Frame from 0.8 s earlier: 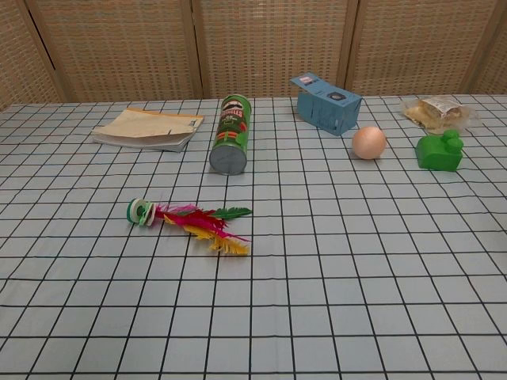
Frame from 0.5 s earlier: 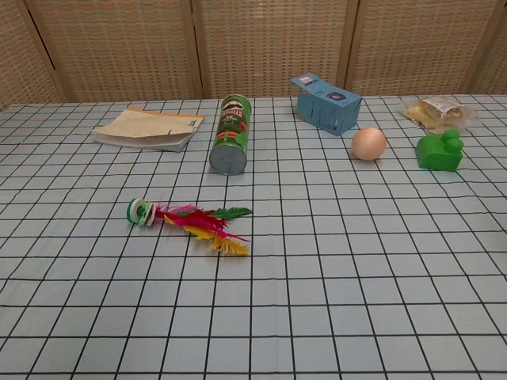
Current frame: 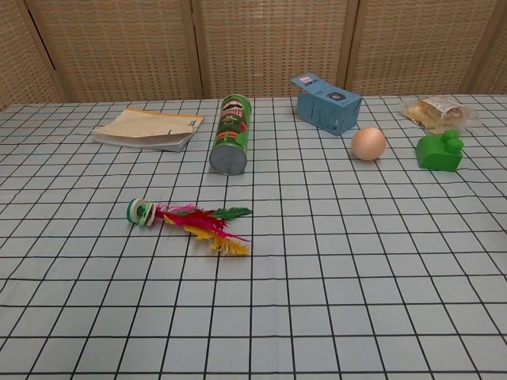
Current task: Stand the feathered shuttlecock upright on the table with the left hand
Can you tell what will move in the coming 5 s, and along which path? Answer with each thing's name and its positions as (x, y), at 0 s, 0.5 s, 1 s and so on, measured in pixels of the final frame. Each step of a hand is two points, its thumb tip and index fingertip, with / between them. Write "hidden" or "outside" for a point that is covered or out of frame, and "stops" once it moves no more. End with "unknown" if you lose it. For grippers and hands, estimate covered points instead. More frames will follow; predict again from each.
colourful feathered shuttlecock: (192, 222) (192, 222) (192, 222) (192, 222) (192, 222) (192, 222) (192, 222) (192, 222) (183, 210) (162, 186) (144, 168)
left robot hand: outside outside (34, 180)/(61, 128) (135, 204)/(166, 160) (202, 228)/(224, 192) (219, 246)/(237, 214) (228, 248)/(240, 225) (235, 238)/(238, 234) (225, 216)/(228, 209) (181, 174)/(186, 166) (143, 146)/(148, 135)

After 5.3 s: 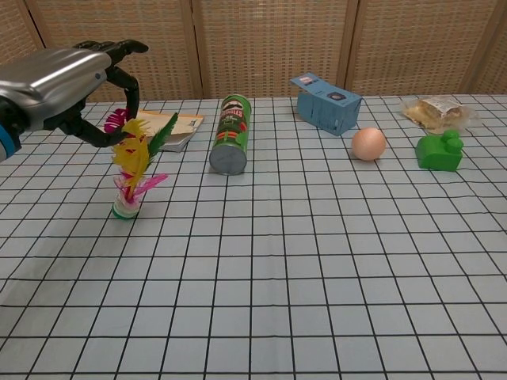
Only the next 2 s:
colourful feathered shuttlecock: (135, 161) (128, 159) (120, 158) (111, 157) (105, 157)
left robot hand: (125, 135)/(130, 123) (114, 135)/(116, 120) (95, 136)/(100, 116) (64, 138)/(78, 91) (22, 134)/(27, 25)

